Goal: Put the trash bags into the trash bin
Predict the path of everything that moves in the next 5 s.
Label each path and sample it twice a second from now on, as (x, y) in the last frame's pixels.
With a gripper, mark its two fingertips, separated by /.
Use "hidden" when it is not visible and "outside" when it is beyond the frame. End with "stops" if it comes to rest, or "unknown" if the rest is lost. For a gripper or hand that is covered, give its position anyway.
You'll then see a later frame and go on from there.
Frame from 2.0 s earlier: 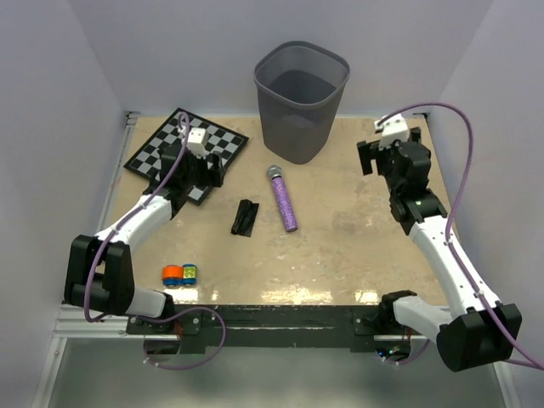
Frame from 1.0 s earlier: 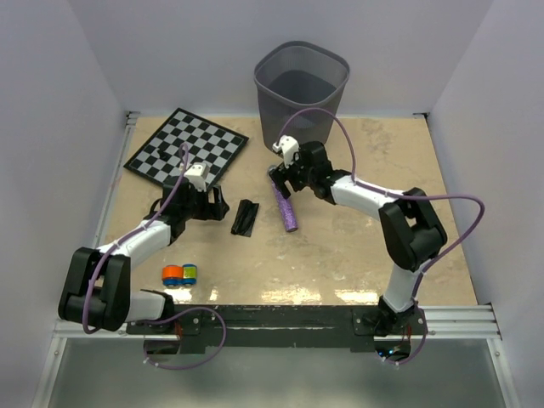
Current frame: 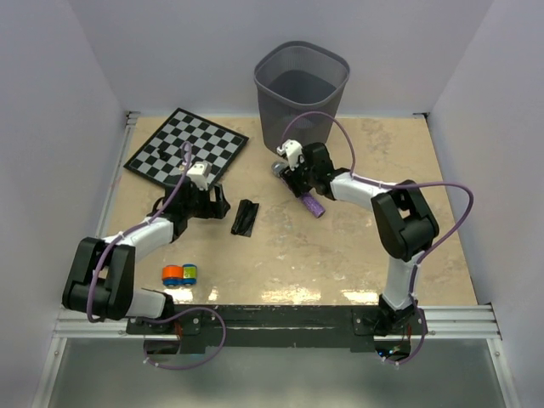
purple glitter microphone: (298, 189) (339, 178) (387, 170) (388, 169) (388, 169) (388, 169) (388, 169) (388, 169) (388, 169) (388, 169) hidden
black trash bag: (246, 218) (246, 218) (246, 218) (245, 224) (244, 232) (243, 231) (242, 230) (243, 226) (246, 207) (251, 193) (254, 178)
gray mesh trash bin: (301, 102) (311, 99) (327, 94) stops
robot's left gripper: (207, 203)/(229, 206) (210, 199)/(231, 202) (229, 207)/(247, 212) (245, 207)/(246, 208) (240, 222)/(240, 222) (238, 219)/(238, 219) (238, 216)/(238, 216) (240, 215)/(240, 215) (229, 219)/(240, 214) (226, 217)/(236, 213) (224, 212)/(235, 208)
robot's right gripper: (291, 187)/(302, 177) (335, 178)/(342, 172) (372, 179)/(392, 167) (319, 156)/(339, 138) (261, 221)/(272, 214) (243, 228)/(253, 224) (239, 230)/(245, 228) (245, 233)/(245, 233) (247, 201)/(247, 201) (256, 183)/(256, 183) (259, 156)/(259, 156)

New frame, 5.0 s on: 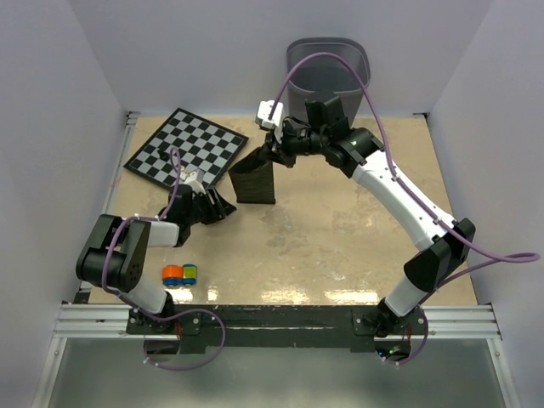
black trash bag: (254, 178) (254, 166) (257, 164) (264, 173) (278, 189) (288, 178) (298, 173) (303, 169) (309, 166) (317, 169) (323, 173)
robot's left gripper: (224, 211)/(235, 208) (222, 197)/(232, 196) (227, 169)/(236, 170) (253, 174)/(258, 177) (244, 205)/(250, 207) (225, 200)/(233, 200) (251, 203)/(258, 203) (258, 198)/(267, 196) (260, 197)/(270, 194) (264, 195)/(276, 193) (259, 199)/(274, 198)
robot's right gripper: (259, 155)/(259, 155) (257, 140)/(257, 140) (261, 129)/(261, 129) (285, 154)/(285, 154) (322, 167)/(322, 167) (315, 108)/(315, 108) (331, 109)/(331, 109) (344, 106)/(344, 106) (352, 89)/(352, 89) (364, 106)/(364, 106) (388, 116)/(388, 116)

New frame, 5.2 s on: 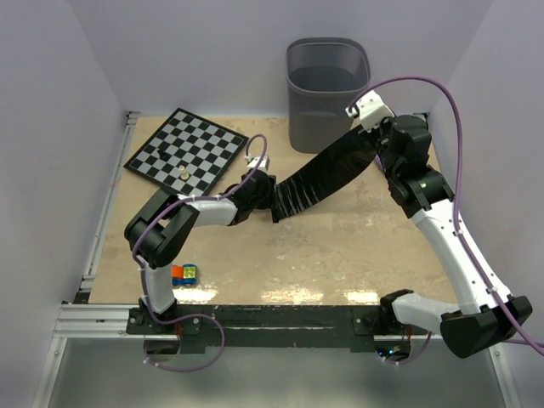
black trash bag: (325, 174) (315, 178) (305, 181) (300, 183) (304, 179) (299, 179) (299, 175) (296, 169) (295, 168) (296, 167) (290, 165)
robot's left gripper: (260, 200)/(276, 201) (280, 203)/(285, 205) (284, 208)/(284, 208) (282, 136)/(282, 136) (284, 122)/(284, 122) (281, 118)/(281, 118) (277, 113)/(277, 113) (276, 109)/(276, 109) (271, 106)/(271, 106) (272, 112)/(272, 112) (258, 121)/(258, 121)
robot's right gripper: (387, 121)/(387, 121) (391, 128)/(391, 128) (383, 156)/(383, 156) (334, 153)/(353, 131) (291, 144)/(302, 120) (266, 136)/(272, 116) (266, 134)/(270, 118) (265, 128)/(269, 117) (266, 127)/(266, 127) (269, 134)/(269, 134) (266, 140)/(266, 140)

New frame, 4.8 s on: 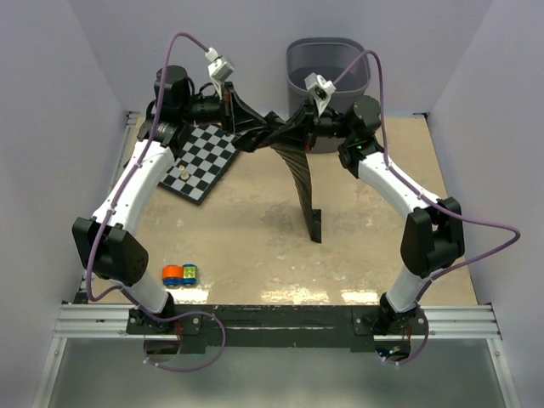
black trash bag: (291, 165) (288, 165) (284, 162) (268, 159) (262, 167) (259, 171) (259, 173) (261, 173) (262, 173) (263, 172) (266, 165)
robot's left gripper: (265, 120)/(265, 120) (254, 121)/(254, 121) (246, 116)/(246, 116) (231, 104)/(231, 104) (232, 118)/(232, 118) (235, 124)/(235, 124) (232, 124)/(238, 132) (227, 130)/(231, 140) (230, 137)/(231, 144) (238, 139)/(238, 139) (239, 131)/(239, 131)
robot's right gripper: (268, 138)/(268, 138) (267, 139)/(267, 139) (269, 144)/(269, 140) (248, 144)/(245, 121) (243, 129)/(243, 107) (238, 122)/(238, 113) (237, 118)/(237, 118) (240, 124)/(240, 124) (242, 127)/(242, 127) (248, 132)/(243, 111) (245, 148)/(240, 128)

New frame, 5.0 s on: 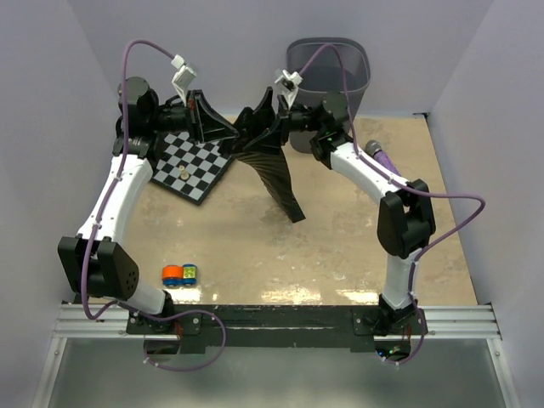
black trash bag: (266, 164) (265, 163) (267, 163) (273, 165) (279, 157) (290, 131) (289, 113) (284, 117) (283, 116) (283, 112) (283, 139)
small black trash bag piece: (236, 130) (236, 126) (237, 123) (234, 123) (181, 150) (134, 215) (137, 223) stops
robot's left gripper: (239, 131)/(239, 131) (238, 125)/(238, 125) (240, 121)/(240, 121) (240, 121)/(240, 121) (182, 142)/(182, 142) (131, 222)/(142, 219) (166, 142)/(193, 157) (262, 151)/(271, 179) (284, 166)/(287, 179) (285, 184)/(285, 189) (281, 205)/(281, 205)
robot's right gripper: (244, 149)/(238, 128) (239, 136)/(239, 136) (241, 137)/(241, 137) (244, 143)/(244, 143) (253, 122)/(253, 122) (268, 81)/(268, 81) (269, 58)/(269, 58) (268, 65)/(268, 65) (271, 56)/(271, 56) (275, 44)/(275, 44) (292, 87)/(318, 80)

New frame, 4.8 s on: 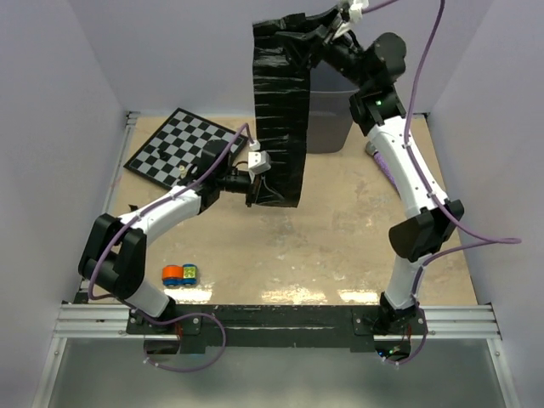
black trash bag: (280, 111) (285, 169) (274, 163) (265, 158) (266, 157) (266, 163) (265, 174) stops
robot's left gripper: (283, 197)/(283, 197) (276, 210)/(276, 210) (281, 164)/(281, 164) (278, 160)/(278, 160) (278, 159)/(278, 159) (261, 148)/(262, 146) (208, 147)/(217, 169) (237, 162)/(241, 185) (250, 162)/(251, 171) (259, 160)/(259, 160) (271, 146)/(271, 146)
robot's right gripper: (276, 34)/(287, 22) (323, 91)/(354, 84) (306, 149)/(322, 117) (299, 184)/(298, 157) (289, 180)/(284, 162) (278, 159)/(278, 159) (272, 167)/(272, 167) (273, 158)/(273, 158) (271, 158)/(271, 158) (263, 163)/(263, 163) (263, 157)/(263, 157)

